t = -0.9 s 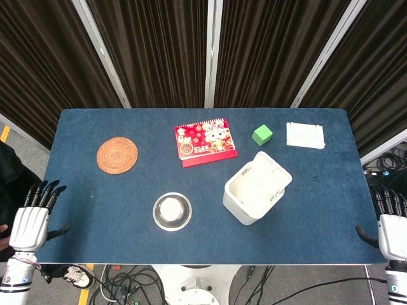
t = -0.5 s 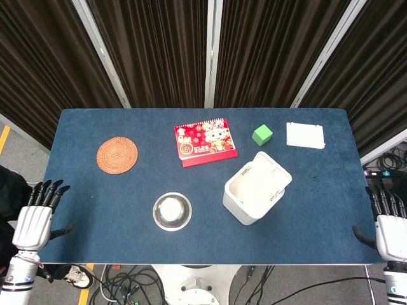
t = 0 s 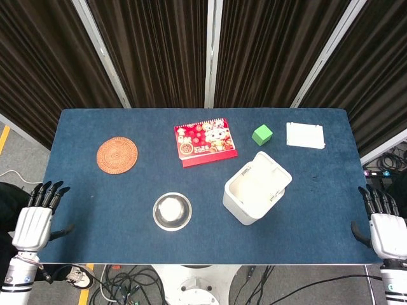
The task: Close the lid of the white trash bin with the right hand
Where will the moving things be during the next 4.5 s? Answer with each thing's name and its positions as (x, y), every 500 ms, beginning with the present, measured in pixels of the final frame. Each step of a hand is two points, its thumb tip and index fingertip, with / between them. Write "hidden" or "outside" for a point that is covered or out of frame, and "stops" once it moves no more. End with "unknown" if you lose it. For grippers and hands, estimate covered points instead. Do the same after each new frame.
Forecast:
white trash bin lid: (271, 175) (271, 175) (271, 175) (269, 178) (260, 186) (255, 190) stops
right robot hand: (353, 222)/(359, 187) (331, 210)/(323, 176) (313, 200)/(297, 168) (296, 200)/(278, 171) (279, 211)/(257, 184) (267, 220)/(242, 196) (262, 223)/(238, 202) (262, 224)/(238, 203) (301, 218)/(283, 190) (352, 226)/(356, 187)

